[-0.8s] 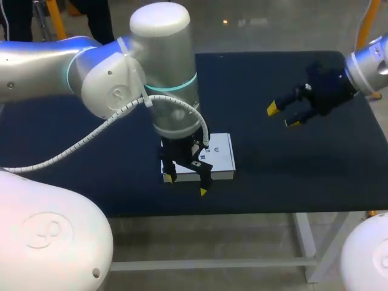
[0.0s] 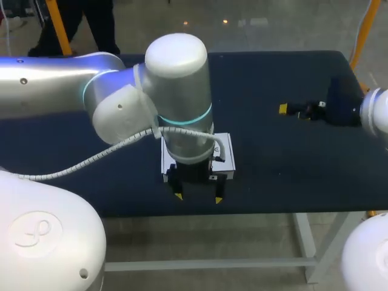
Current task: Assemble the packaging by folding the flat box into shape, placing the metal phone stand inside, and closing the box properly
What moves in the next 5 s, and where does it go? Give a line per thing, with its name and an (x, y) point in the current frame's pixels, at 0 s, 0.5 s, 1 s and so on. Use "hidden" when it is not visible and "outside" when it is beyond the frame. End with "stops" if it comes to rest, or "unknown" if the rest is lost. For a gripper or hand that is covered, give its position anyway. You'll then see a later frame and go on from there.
white cardboard box: (198, 158) (198, 158) (198, 158) (196, 154) (192, 138) (187, 123) (184, 107) (179, 92) (178, 82) stops
robot's left gripper: (198, 194) (203, 199) (202, 188) (199, 174) (194, 158) (188, 139) (184, 123) (178, 105) (175, 95) (178, 91) (173, 93)
robot's right gripper: (294, 112) (306, 107) (307, 104) stops

